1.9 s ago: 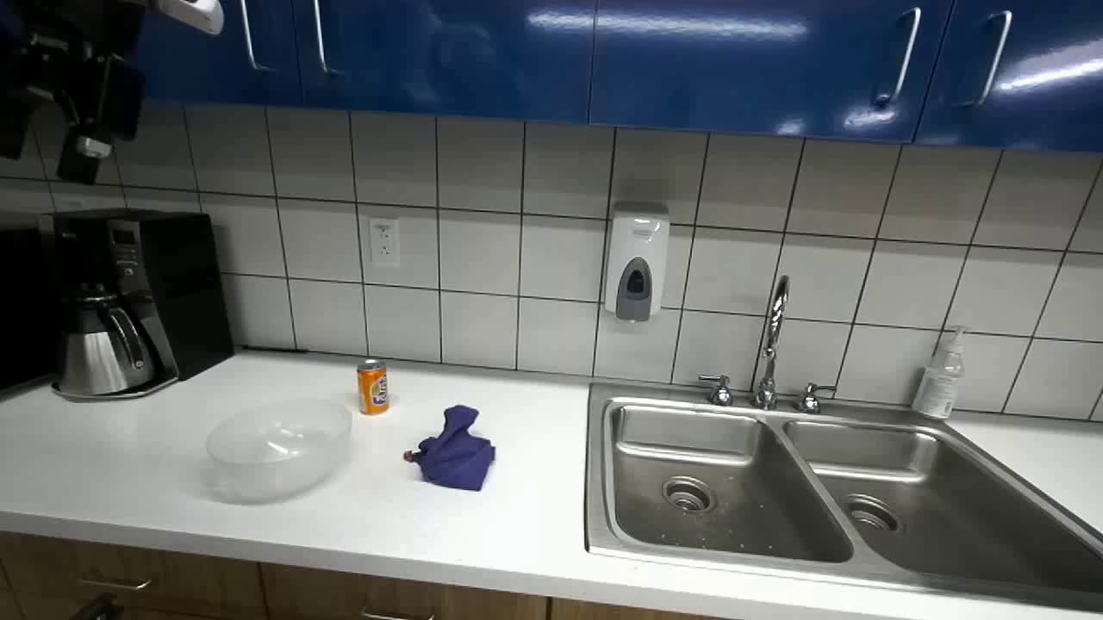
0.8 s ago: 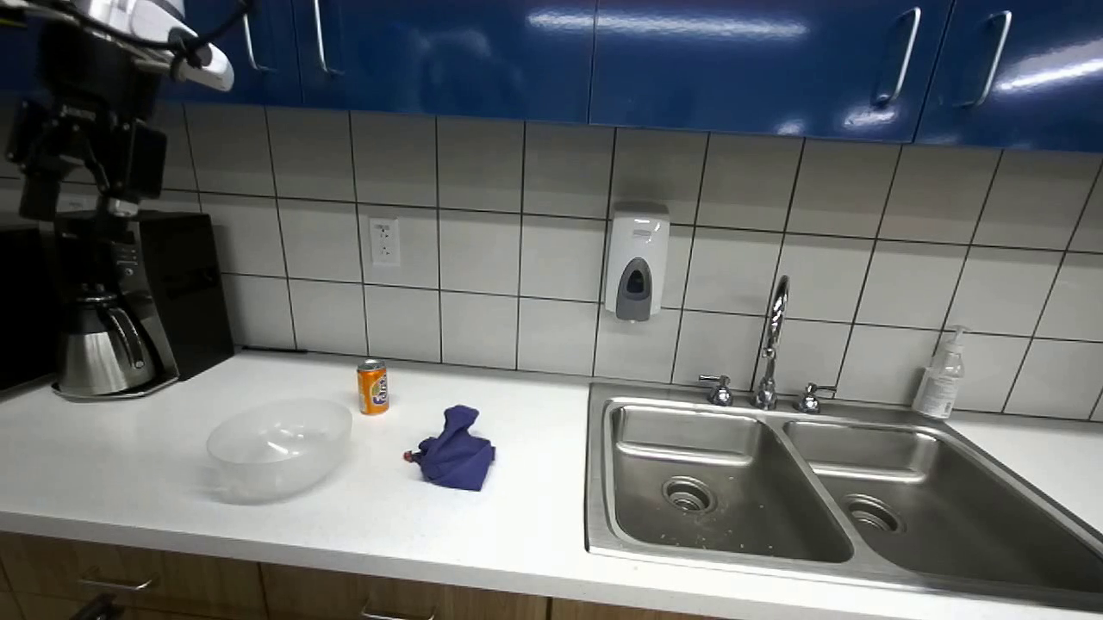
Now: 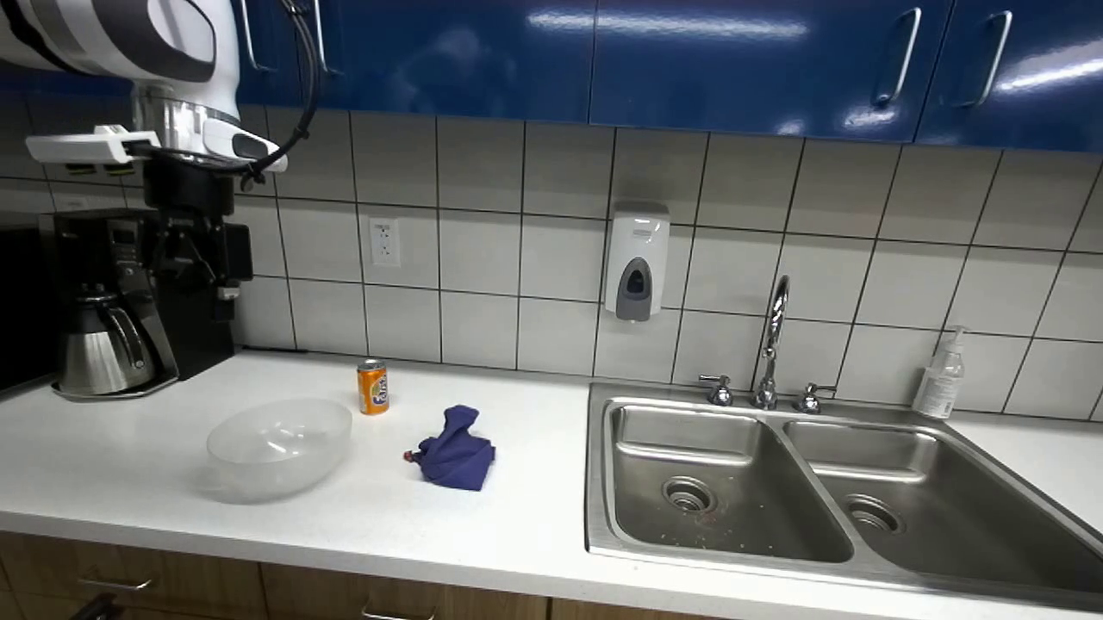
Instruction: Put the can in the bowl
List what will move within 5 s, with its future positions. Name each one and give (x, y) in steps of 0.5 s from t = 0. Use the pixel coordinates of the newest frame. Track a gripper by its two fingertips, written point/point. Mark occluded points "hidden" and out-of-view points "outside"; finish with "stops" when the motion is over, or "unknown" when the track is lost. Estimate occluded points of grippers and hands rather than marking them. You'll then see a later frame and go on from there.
gripper: (225, 319)/(171, 311) (291, 346)/(244, 339) (330, 365)/(288, 358) (353, 379)/(315, 371) (372, 386)/(336, 378) (384, 378)/(352, 369) (381, 369)/(352, 358) (384, 368)/(355, 357) (388, 374)/(360, 363) stops

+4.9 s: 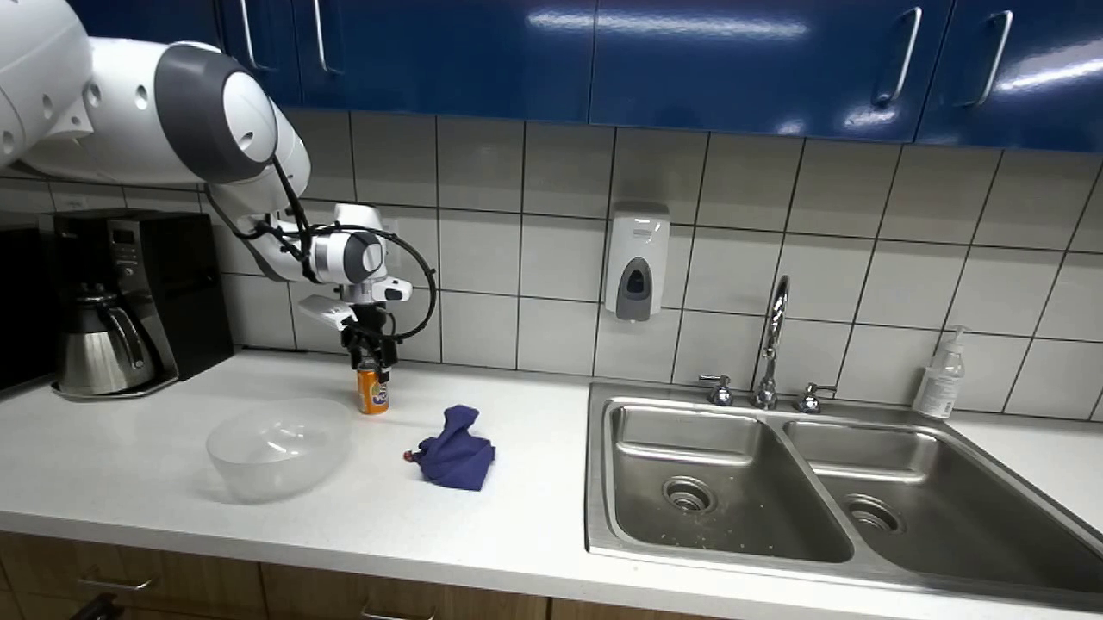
orange soda can: (372, 386) (373, 386) (375, 387) (375, 387) (372, 384) (369, 381) (374, 384) (379, 385) (376, 374) (355, 369) (318, 379)
gripper: (385, 382)/(358, 370) (382, 379)/(361, 370) (381, 379)/(363, 371) (384, 379)/(366, 371) (382, 376)/(364, 368) (378, 370)/(359, 363) (384, 374)/(365, 366) (390, 377)/(371, 367) (388, 363)/(368, 353) (369, 357)/(348, 347) (329, 366)/(306, 356)

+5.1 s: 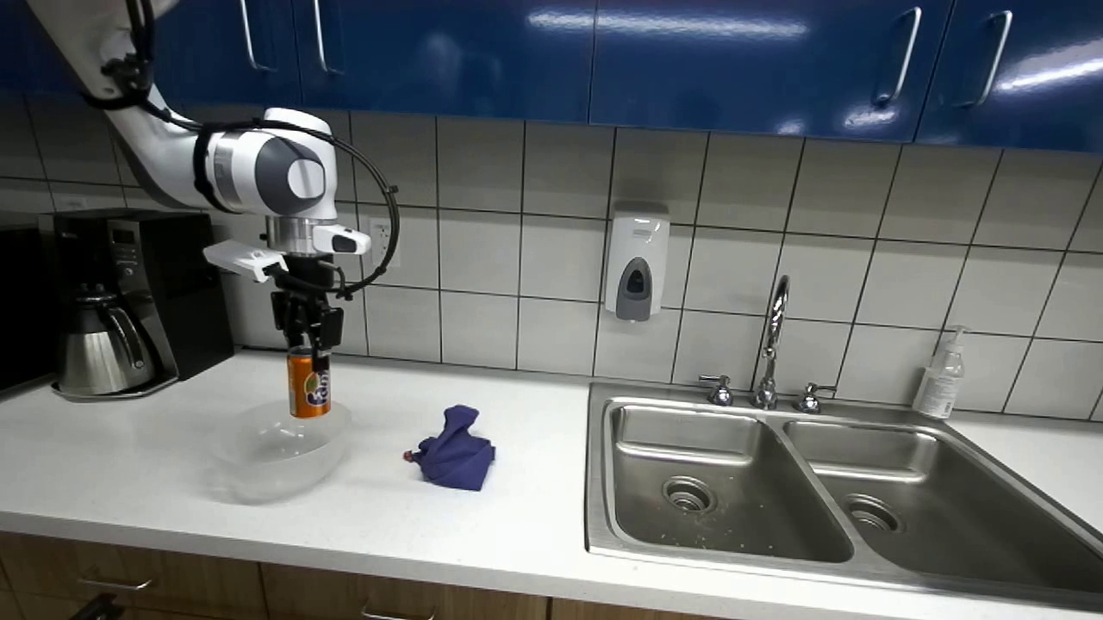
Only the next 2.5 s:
orange soda can: (309, 382) (296, 411) (286, 436) (291, 446) stops
gripper: (322, 370)/(298, 360) (308, 400)/(283, 391) (298, 419)/(271, 410) (305, 416)/(266, 403) (297, 385)/(257, 372) (278, 381)/(237, 367)

